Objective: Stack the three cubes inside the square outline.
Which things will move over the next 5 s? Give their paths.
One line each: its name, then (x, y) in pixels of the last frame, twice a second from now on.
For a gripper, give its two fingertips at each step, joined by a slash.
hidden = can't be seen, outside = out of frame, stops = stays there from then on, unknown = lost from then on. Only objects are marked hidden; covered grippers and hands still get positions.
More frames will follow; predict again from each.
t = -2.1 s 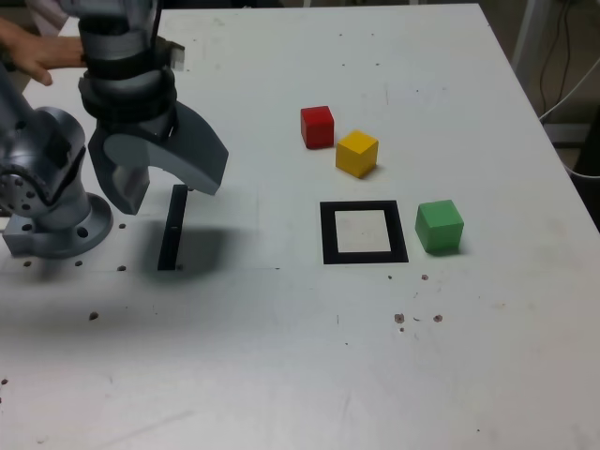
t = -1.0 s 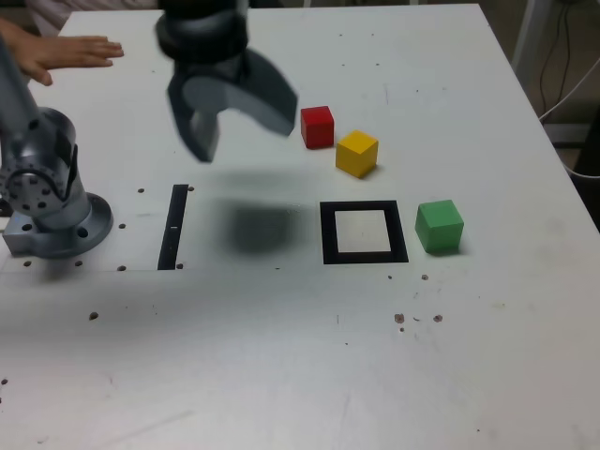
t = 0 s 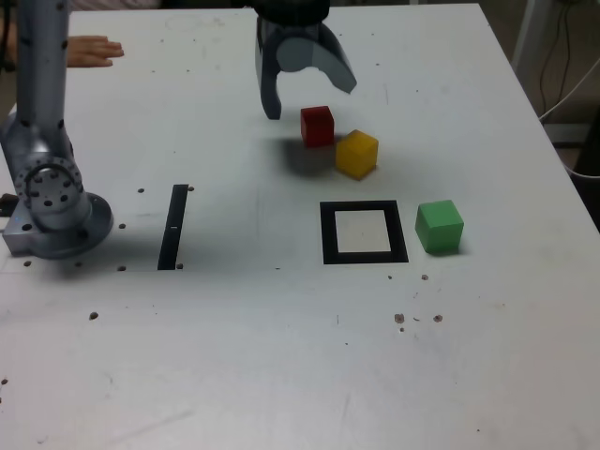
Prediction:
red cube: (317, 127) (317, 127) (316, 127) (315, 127) (311, 111) (322, 163) (340, 197) (358, 216) (348, 218) (356, 218) (356, 217)
gripper: (345, 112)/(278, 111) (340, 123)/(286, 119) (332, 131)/(292, 128) (320, 140)/(295, 137) (316, 110)/(297, 109) (328, 177)/(307, 175) (354, 214)/(333, 210) (368, 226)/(347, 223) (407, 234)/(329, 220) (420, 209)/(338, 198) (423, 142)/(342, 137)

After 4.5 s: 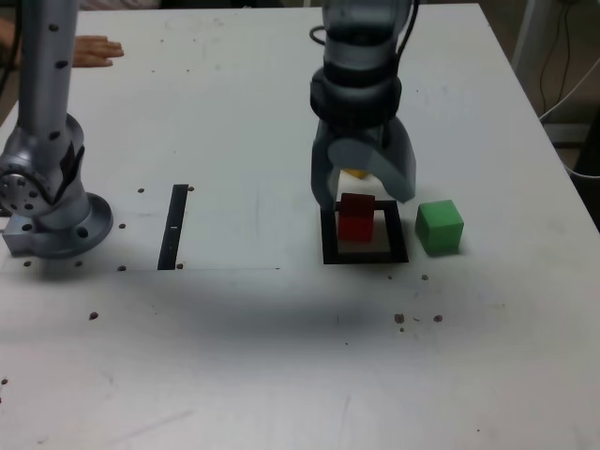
yellow cube: (357, 154) (357, 154) (357, 154) (356, 154) (352, 153) (348, 153) (342, 152) (342, 145) (343, 139) (344, 143) (342, 172)
gripper: (420, 207)/(337, 196) (424, 135)/(343, 130) (404, 130)/(332, 108) (371, 155)/(314, 122) (370, 175)/(320, 146) (362, 176)/(327, 156) (349, 162)/(331, 154) (346, 162)/(330, 155) (346, 128)/(328, 123) (353, 156)/(333, 153) (352, 186)/(333, 182)

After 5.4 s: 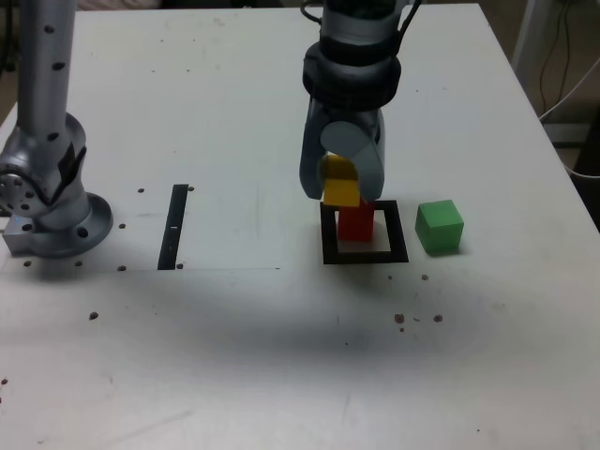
yellow cube: (341, 181) (349, 184) (353, 185) (354, 186) (351, 191) (358, 195) (364, 195) stops
gripper: (351, 192)/(331, 189) (360, 196)/(339, 193) (369, 198)/(343, 195) (369, 198)/(343, 195) (376, 204)/(342, 200) (426, 216)/(342, 205) (425, 200)/(338, 193) (403, 155)/(313, 144) (482, 171)/(377, 178) (512, 202)/(419, 223) (492, 199)/(415, 217)

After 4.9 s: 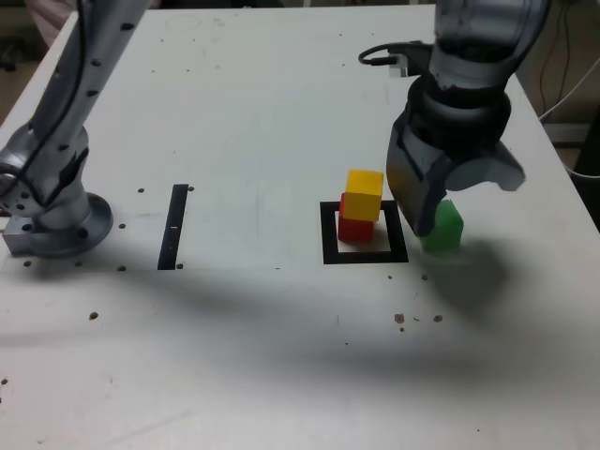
green cube: (440, 226) (440, 226) (440, 226) (438, 227) (432, 221) (416, 182) (397, 158) (374, 158) (372, 155) (368, 160) (368, 167)
gripper: (499, 199)/(420, 218) (488, 211)/(414, 226) (465, 230)/(414, 240) (445, 237)/(412, 243) (445, 236)/(425, 240) (456, 224)/(432, 228) (396, 159)/(371, 159) (376, 165)/(353, 165) (380, 164)/(358, 163) (375, 169)/(353, 167) (426, 177)/(347, 170)

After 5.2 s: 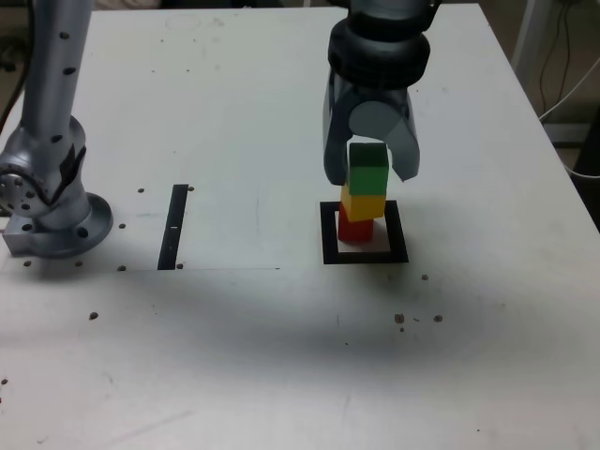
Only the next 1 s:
gripper: (430, 178)/(343, 170) (420, 176)/(333, 166) (363, 135)/(270, 132)

